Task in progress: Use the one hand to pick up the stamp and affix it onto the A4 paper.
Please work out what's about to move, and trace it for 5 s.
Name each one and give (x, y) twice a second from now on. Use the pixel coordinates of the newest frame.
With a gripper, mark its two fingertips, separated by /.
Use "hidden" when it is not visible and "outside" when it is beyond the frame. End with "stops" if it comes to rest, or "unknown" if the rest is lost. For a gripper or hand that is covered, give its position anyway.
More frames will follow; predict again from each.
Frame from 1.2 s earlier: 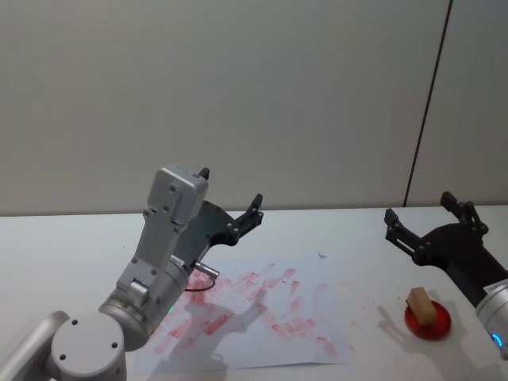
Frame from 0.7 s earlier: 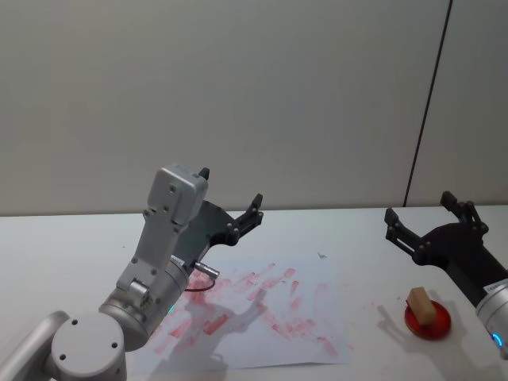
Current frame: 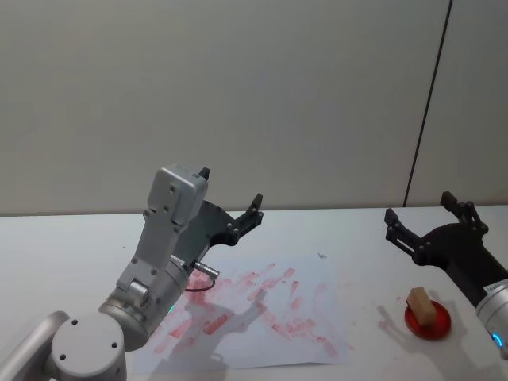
wooden block stamp: (421, 306) (421, 306) (421, 306) (421, 306) (421, 306) (421, 306) (421, 306) (421, 304) (407, 286) (363, 265) (301, 271)
robot's right gripper: (391, 217)/(444, 200) (407, 234)/(459, 218) (431, 281)/(483, 267) (436, 305)/(487, 290) (418, 310)/(466, 295) (401, 308)/(447, 292) (400, 304)/(431, 293) (409, 300)/(420, 296) (402, 281)/(412, 277) (352, 249)/(362, 244) (291, 269)/(300, 264)

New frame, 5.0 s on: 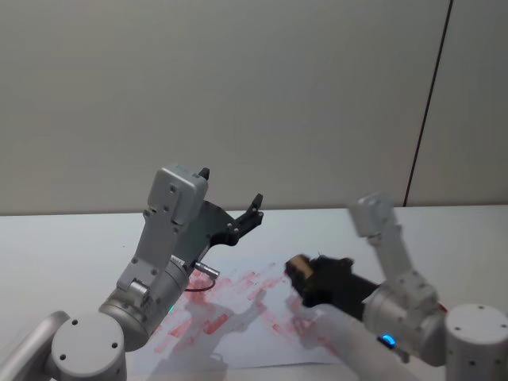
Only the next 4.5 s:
wooden block stamp: (301, 271) (278, 294) (261, 311) (316, 294) (371, 277) (406, 278) (425, 289) (428, 296) (432, 304) (434, 308)
robot's right gripper: (291, 269)/(300, 264) (258, 307)/(266, 300) (253, 310)/(260, 304) (281, 263)/(290, 257) (359, 258)/(368, 253) (402, 274)/(411, 269) (415, 288)/(425, 283) (422, 300)/(432, 295) (414, 307)/(437, 294) (406, 313)/(445, 290)

